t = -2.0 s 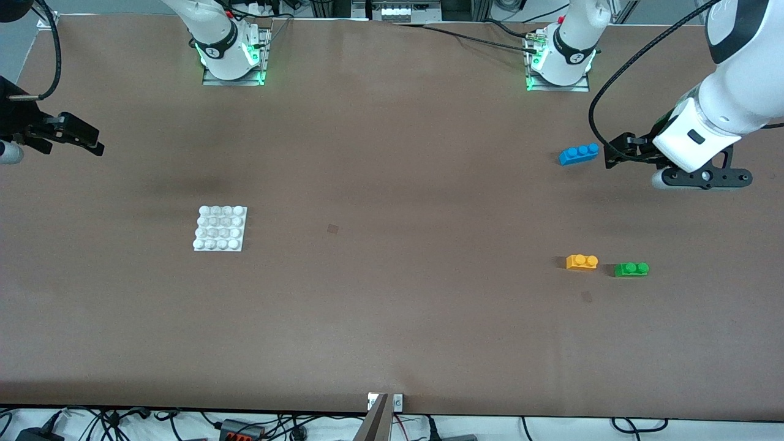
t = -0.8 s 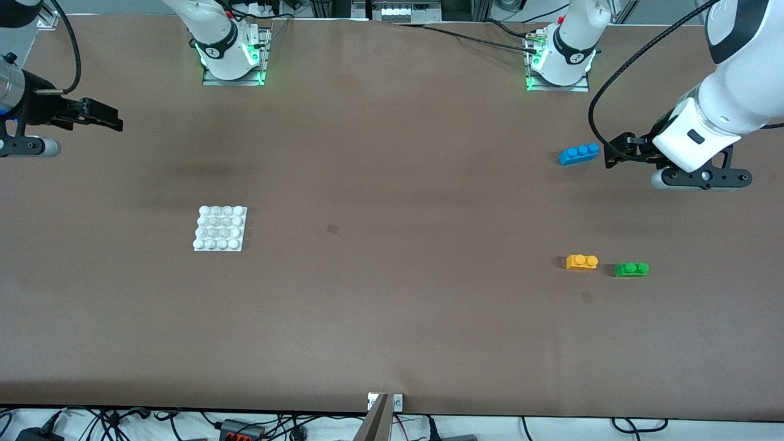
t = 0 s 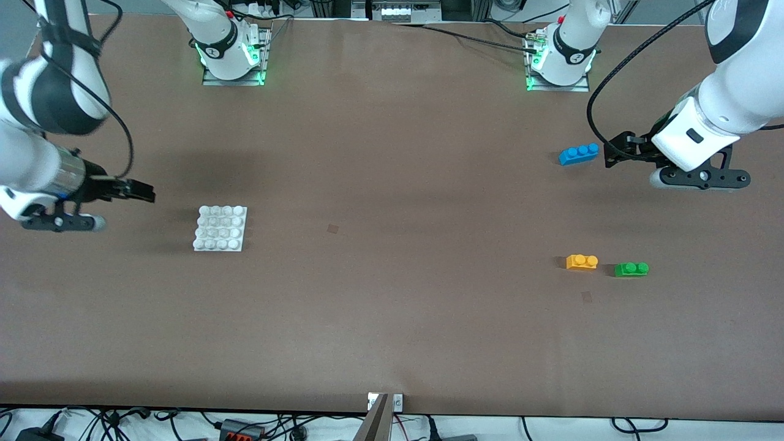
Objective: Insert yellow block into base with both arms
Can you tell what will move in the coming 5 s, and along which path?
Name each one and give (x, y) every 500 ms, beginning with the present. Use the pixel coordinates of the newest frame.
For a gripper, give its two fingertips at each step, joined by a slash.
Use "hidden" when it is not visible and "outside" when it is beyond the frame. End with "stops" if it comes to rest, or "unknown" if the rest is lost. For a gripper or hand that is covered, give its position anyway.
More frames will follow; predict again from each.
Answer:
white studded base plate: (220, 228) (220, 228) (220, 228) (220, 228) (220, 228) (222, 228) (229, 228) (270, 219) (319, 209) (369, 203) (403, 202)
robot's right gripper: (113, 197)/(152, 198) (164, 208)/(195, 211) (177, 225)/(205, 229) (187, 226)/(210, 229) (194, 227)/(216, 229) (197, 228)/(214, 230) (202, 228)/(219, 229) (241, 222)/(259, 221) (294, 208)/(313, 209) (349, 201)/(367, 203) (383, 200)/(402, 202)

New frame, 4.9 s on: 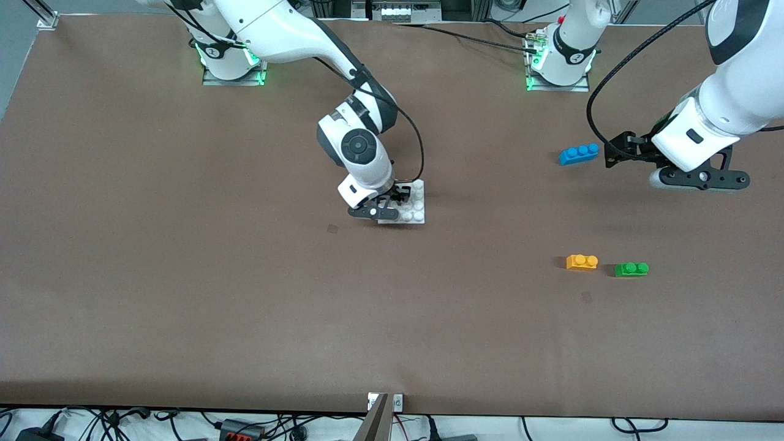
robot's left gripper: (608, 163)/(655, 166) (608, 163)/(655, 166) (607, 164)/(654, 167) (580, 208)/(621, 210) (557, 249)/(593, 255) (572, 258)/(607, 265) (568, 259)/(601, 265) (568, 258)/(601, 264) (567, 258)/(600, 264) stops
robot's right gripper: (379, 200)/(397, 202) (384, 201)/(405, 202) (369, 187)/(398, 189) (283, 187)/(321, 187) (169, 178)/(213, 176) (82, 164)/(129, 157) (56, 148)/(104, 144) (40, 141)/(89, 140) (44, 148)/(91, 148) stops

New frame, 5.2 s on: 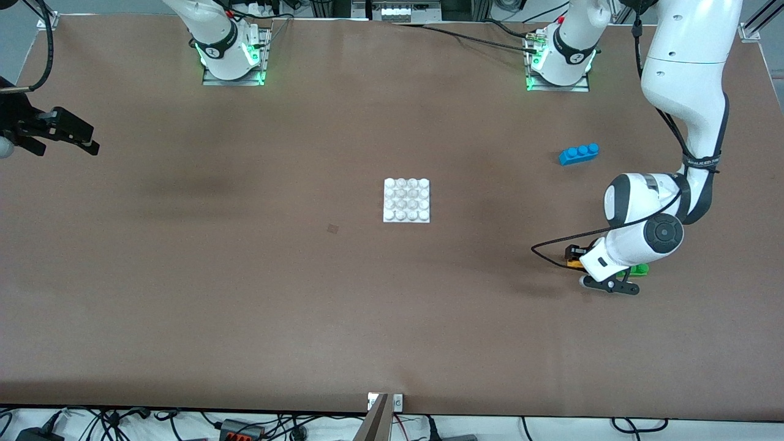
yellow block: (582, 262) (575, 256) (521, 231) (456, 207) hidden hidden hidden hidden hidden hidden hidden
robot's left gripper: (570, 259)/(593, 263) (567, 254)/(590, 257) (516, 228)/(539, 232) (440, 200)/(464, 202) (409, 192)/(432, 193) (398, 188)/(421, 187) stops

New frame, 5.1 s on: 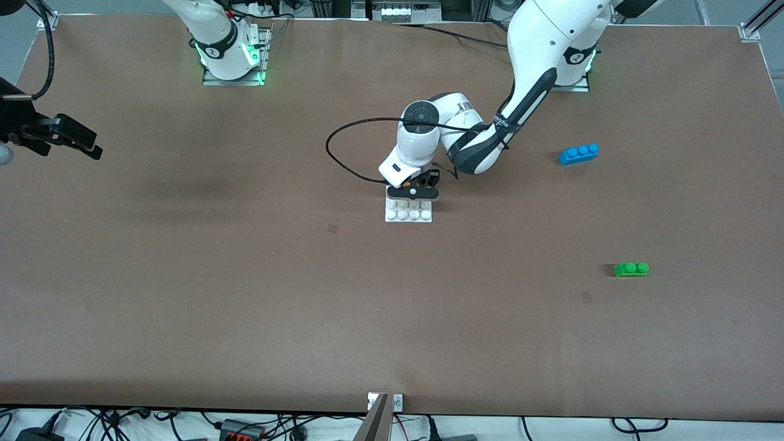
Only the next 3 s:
robot's left gripper: (397, 187)/(419, 188) (395, 189)/(426, 190) (403, 205)/(437, 203) (442, 219)/(478, 217) (512, 213)/(552, 215) (597, 162)/(643, 163) (604, 152)/(650, 155)

